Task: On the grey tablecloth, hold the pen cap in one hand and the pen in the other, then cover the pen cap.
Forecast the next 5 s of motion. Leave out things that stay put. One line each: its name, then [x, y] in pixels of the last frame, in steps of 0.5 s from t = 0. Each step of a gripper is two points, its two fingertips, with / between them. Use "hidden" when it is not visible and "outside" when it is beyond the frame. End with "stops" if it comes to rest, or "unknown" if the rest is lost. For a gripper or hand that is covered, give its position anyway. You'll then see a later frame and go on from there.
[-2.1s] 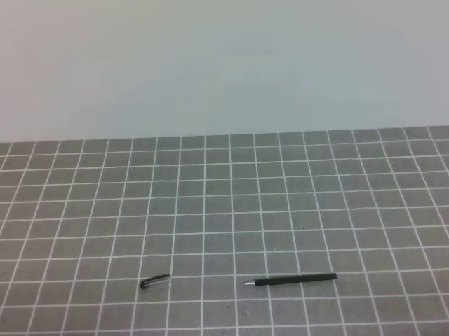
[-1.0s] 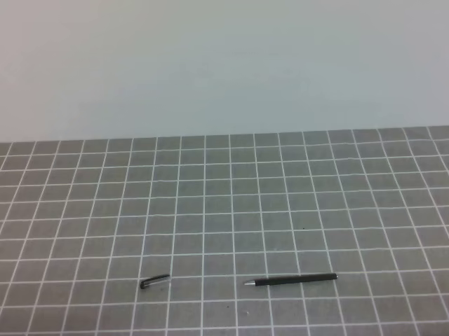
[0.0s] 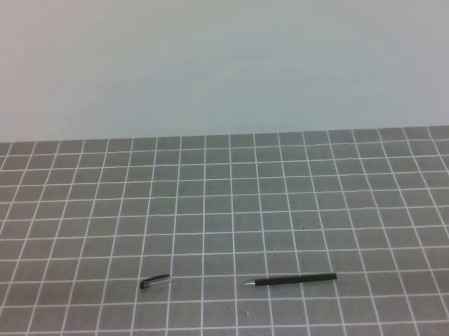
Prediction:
right gripper: outside outside outside outside outside [403, 251]/[366, 249] [345, 286]/[321, 265] [341, 296]/[327, 279] [337, 288]/[328, 270] [335, 286]/[328, 271] [333, 284]/[328, 272]

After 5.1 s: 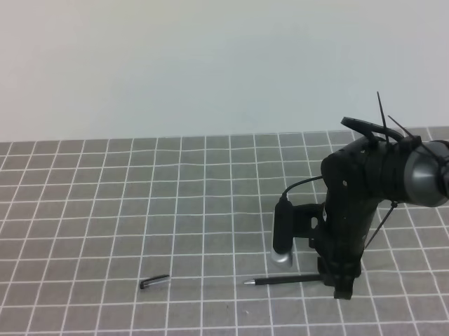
black pen: [290, 280] [293, 267] [302, 265] [314, 262] [307, 291] [311, 287] [312, 286] [311, 285] [308, 284] [306, 281] [304, 284]
pen cap with black clip: [154, 281] [154, 281] [154, 281] [154, 281] [154, 281] [154, 281] [154, 281] [154, 281] [154, 281] [155, 279] [154, 267]
left gripper: outside outside outside [3, 329]/[14, 286] [84, 278]/[101, 245] [131, 289]/[133, 265] [145, 290]/[146, 271] [145, 290]/[148, 272] [142, 293]/[145, 273] [150, 288]/[151, 272] [147, 275]/[147, 263]
right gripper: [333, 284]/[328, 272] [334, 279]/[329, 268] [342, 276]/[337, 265] [358, 276]/[353, 265] [354, 313]/[351, 301] [357, 311]/[353, 299] [356, 310]/[353, 298] [354, 309]/[350, 297] [350, 309]/[347, 297] [348, 307]/[345, 295] [346, 311]/[344, 299]

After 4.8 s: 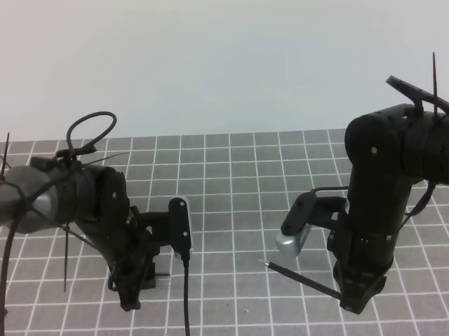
black pen: [306, 281] [302, 289] [262, 314] [246, 332] [231, 332] [226, 332] [220, 332] [220, 333] [213, 334] stops
pen cap with black clip: [155, 277] [152, 251] [153, 239] [150, 267] [165, 292] [165, 289] [160, 279] [172, 300] [176, 310] [181, 309] [193, 313]
left gripper: [149, 286]/[149, 274] [144, 259]/[145, 248] [140, 246]/[142, 236] [139, 269]/[142, 259] [155, 293]/[159, 283] [154, 289]/[159, 279] [149, 280]/[153, 270] [162, 299]/[167, 289] [167, 306]/[173, 296] [172, 304]/[177, 295] [183, 308]/[188, 298]
right gripper: [348, 307]/[345, 295] [344, 317]/[342, 304] [302, 335]/[298, 332] outside outside outside outside outside outside outside outside

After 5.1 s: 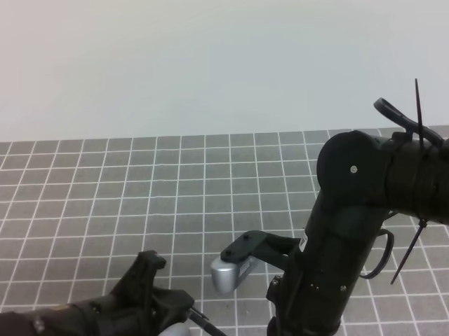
black pen: [217, 333] [218, 333] [219, 333] [219, 332] [220, 331] [223, 331] [229, 322] [237, 306] [262, 251] [277, 238] [275, 245]
pen cap with black clip: [195, 314] [197, 316] [199, 317] [201, 316] [198, 313] [194, 308] [197, 296] [206, 281] [246, 225] [272, 210] [272, 216]
left gripper: [185, 309]/[191, 300] [188, 311]/[193, 301] [190, 312]/[196, 302] [191, 311]/[197, 301] [189, 309]/[195, 299] [184, 303]/[190, 293] [176, 297]/[181, 283] [167, 291]/[171, 272] [140, 291]/[89, 250] [137, 282]/[15, 226] [140, 280]/[17, 227]
right gripper: outside outside outside outside outside outside outside [267, 335]/[273, 326] [277, 289]/[287, 284] [282, 282]/[293, 281] [277, 284]/[291, 284]

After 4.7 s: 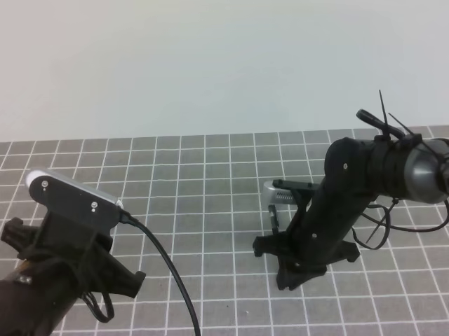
black pen: [277, 244] [273, 245] [269, 246] stops
left gripper: [140, 281]/[17, 227] [140, 280]/[17, 227] [140, 279]/[17, 227] [146, 275]/[21, 223] [139, 260]/[71, 195] [107, 287]/[86, 197] [83, 311]/[67, 208] [72, 313]/[56, 204] [70, 312]/[53, 207] [63, 313]/[51, 209] [42, 309]/[26, 198]
right gripper: [280, 286]/[291, 286] [275, 282]/[291, 283] [279, 265]/[298, 265] [309, 203]/[330, 206] outside outside outside outside outside outside outside

